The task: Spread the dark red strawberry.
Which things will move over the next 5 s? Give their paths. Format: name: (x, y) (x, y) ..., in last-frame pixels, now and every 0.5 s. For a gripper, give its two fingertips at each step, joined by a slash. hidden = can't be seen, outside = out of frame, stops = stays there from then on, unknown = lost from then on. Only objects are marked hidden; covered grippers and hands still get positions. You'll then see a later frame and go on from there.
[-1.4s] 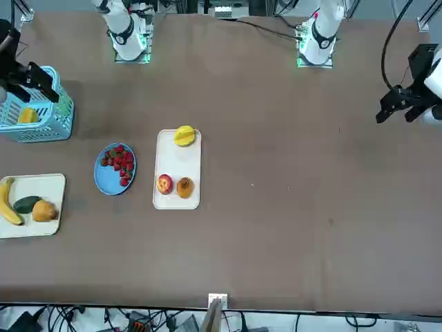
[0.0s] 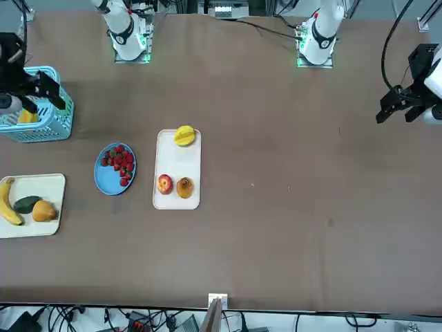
left gripper: (35, 112)/(64, 108) (56, 131)/(80, 122) (76, 150)/(97, 137) (91, 163)/(108, 146) (100, 168)/(114, 149) (107, 165)/(119, 150) (114, 164)/(122, 153) (116, 163)/(122, 155) (116, 163)/(121, 156) (115, 163)/(120, 156) (108, 168)/(114, 161)

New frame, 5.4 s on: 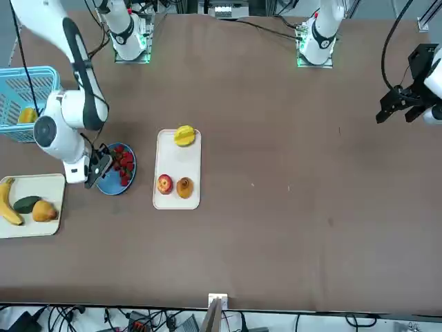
left gripper: (103, 176)/(109, 169) (103, 181)/(110, 172) (101, 177)/(110, 166) (101, 166)/(112, 152) (104, 160)/(114, 146) (107, 160)/(114, 146) (110, 160)/(115, 148) stops

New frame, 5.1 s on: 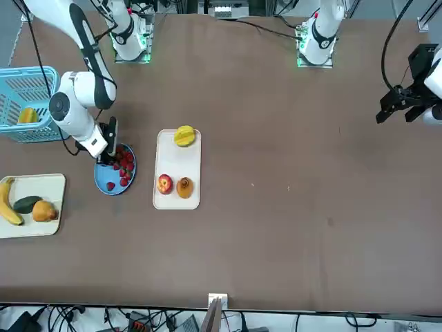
dark red strawberry with green leaves: hidden hidden hidden (108, 157) (107, 160) (106, 166) (105, 172) stops
left gripper: (112, 158)/(115, 149) (111, 158)/(114, 149) (109, 159)/(111, 150) (106, 162)/(109, 153) (105, 165)/(108, 155) (103, 169)/(106, 157) (87, 182)/(97, 161) (70, 185)/(87, 164) (55, 180)/(78, 165) (37, 147)/(64, 142) (24, 118)/(53, 118)

